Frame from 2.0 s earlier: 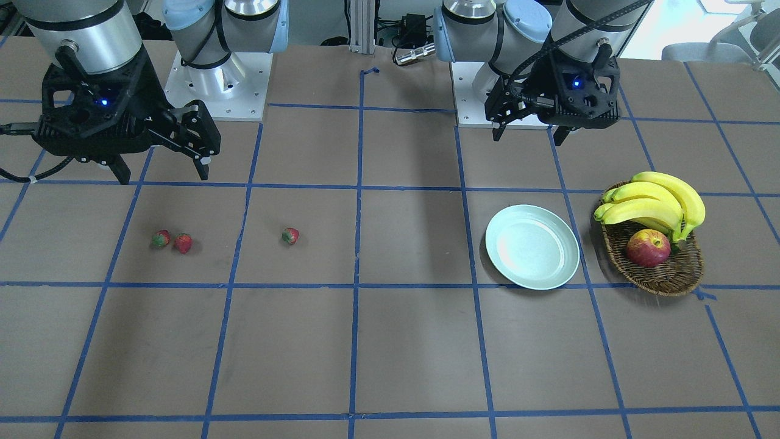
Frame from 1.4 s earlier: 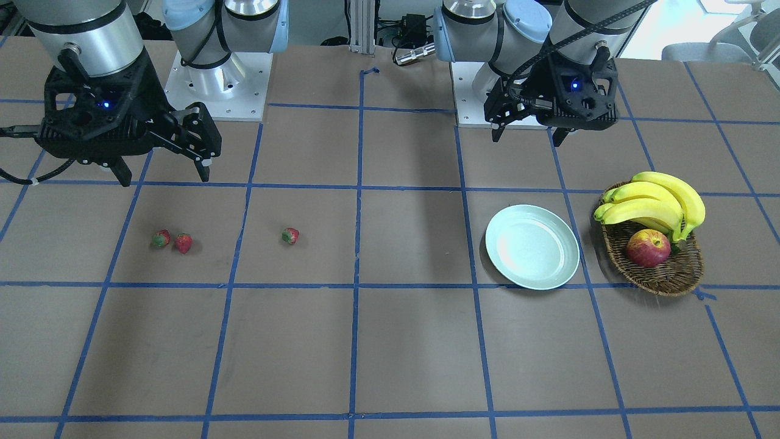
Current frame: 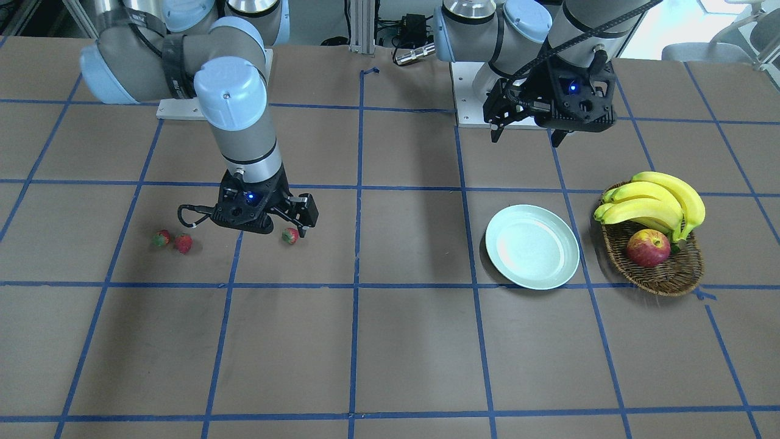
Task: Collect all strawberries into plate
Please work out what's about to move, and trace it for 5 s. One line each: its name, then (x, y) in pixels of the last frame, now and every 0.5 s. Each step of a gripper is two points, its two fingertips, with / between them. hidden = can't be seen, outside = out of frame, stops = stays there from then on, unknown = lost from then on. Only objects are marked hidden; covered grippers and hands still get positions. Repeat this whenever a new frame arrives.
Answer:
red strawberry: (290, 235) (290, 235) (290, 235) (290, 235) (304, 241) (361, 239) (423, 237) (419, 247) (414, 257) (408, 268) (408, 268)
robot's right gripper: (301, 231)/(255, 223) (307, 234)/(269, 222) (309, 239)/(275, 227) (302, 239)/(285, 233) (310, 244)/(297, 239) (392, 236)/(377, 235) (432, 236)/(418, 236) (428, 235)/(405, 234) (410, 232)/(367, 229) (290, 237)/(243, 230) (215, 233)/(168, 236)

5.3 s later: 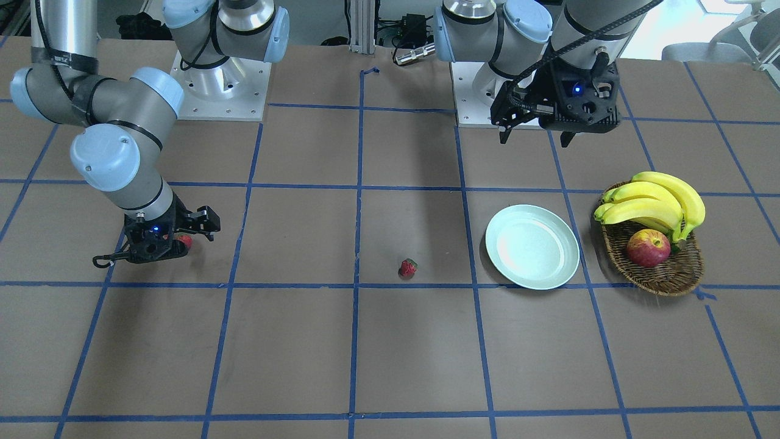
red strawberry: (183, 243) (184, 244) (185, 245) (204, 245) (274, 240) (344, 235) (379, 233) (384, 232) stops
robot's right gripper: (210, 237)/(166, 244) (210, 239)/(170, 247) (212, 239)/(175, 246) (192, 247)/(176, 249) (242, 248)/(226, 248) (359, 235)/(344, 233) (394, 232)/(381, 229) (397, 231)/(380, 227) (357, 226)/(315, 217) (208, 235)/(161, 228) (183, 237)/(140, 231)

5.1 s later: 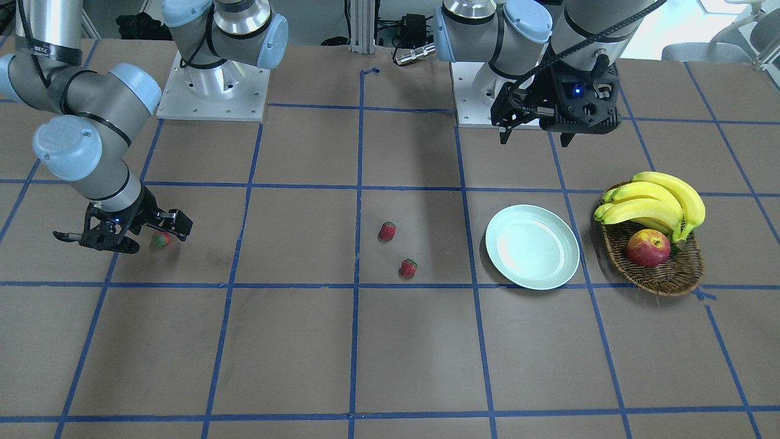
red strawberry with green leaves: (161, 239) (161, 239) (164, 239) (200, 239) (235, 239) (284, 238) (341, 237) (399, 235) (404, 239) stops
robot's right gripper: (184, 237)/(142, 232) (183, 239)/(144, 235) (176, 242)/(157, 241) (167, 246)/(151, 246) (239, 245)/(223, 243) (375, 238)/(360, 235) (413, 234)/(399, 230) (419, 239)/(405, 235) (429, 232)/(395, 222) (359, 222)/(315, 211) (247, 218)/(195, 212)

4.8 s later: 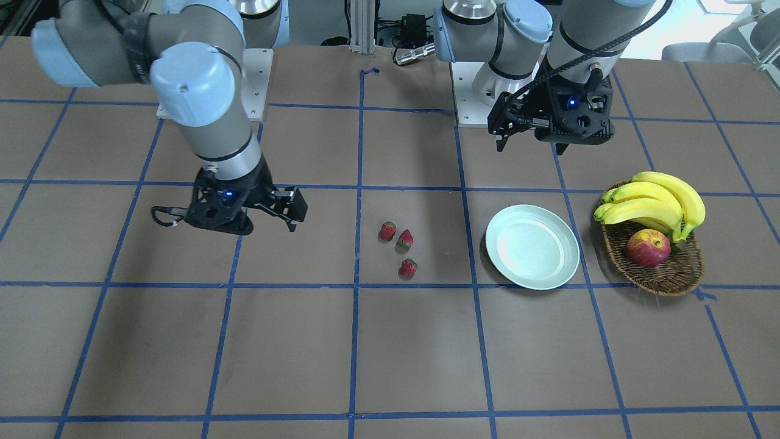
robot's left gripper: (554, 150)/(500, 147) (547, 158)/(495, 157) (516, 172)/(467, 172) (477, 207)/(431, 206) (450, 244)/(406, 241) (431, 272)/(389, 267) (427, 281)/(388, 277) (403, 276)/(397, 275) (403, 276)/(397, 275) (445, 285)/(439, 284) (539, 285)/(533, 285)
robot's right gripper: (295, 225)/(247, 218) (202, 192)/(142, 188) (169, 173)/(102, 168) (171, 156)/(100, 157) (172, 142)/(100, 143) (193, 122)/(122, 130) (192, 132)/(122, 139) (187, 140)/(117, 146) (168, 143)/(101, 146) (155, 144)/(85, 143) (197, 185)/(128, 187)

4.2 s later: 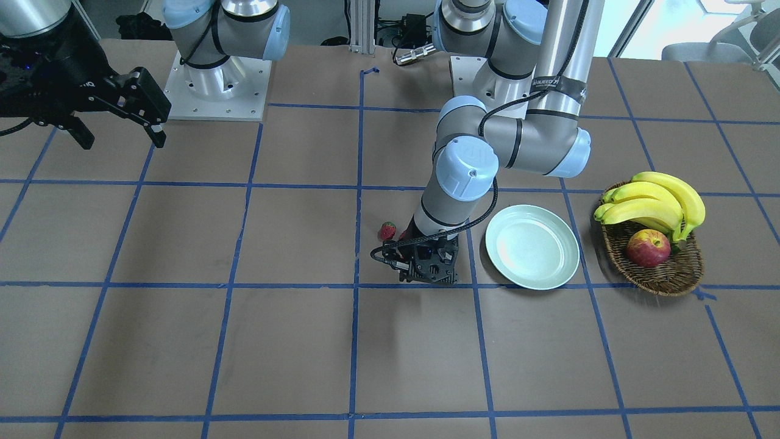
robot's left gripper: (410, 279)/(404, 279) (491, 289)/(486, 288) (554, 274)/(549, 274) (552, 265)/(547, 264) (563, 265)/(531, 260) (519, 260)/(476, 255) (455, 250)/(414, 246) (435, 242)/(399, 238) (421, 242)/(405, 240) (426, 244)/(400, 242) (429, 247)/(397, 245)
robot's right gripper: (159, 143)/(93, 144) (175, 161)/(105, 161) (206, 189)/(137, 193) (208, 189)/(139, 191) (207, 187)/(138, 187) (206, 185)/(137, 184) (210, 181)/(142, 181) (216, 179)/(149, 181) stops

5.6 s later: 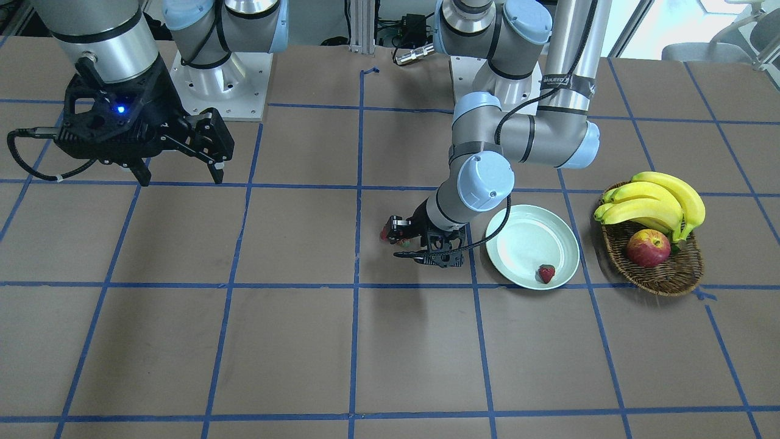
robot's left gripper: (419, 242)/(392, 240) (418, 238)/(392, 236) (418, 238)/(392, 237) (409, 239)/(399, 239) (406, 246)/(404, 246) (405, 248)/(402, 248) (405, 244)/(376, 249) (403, 237)/(370, 246) (394, 233)/(369, 241) (386, 237)/(375, 240) (402, 247)/(390, 251)

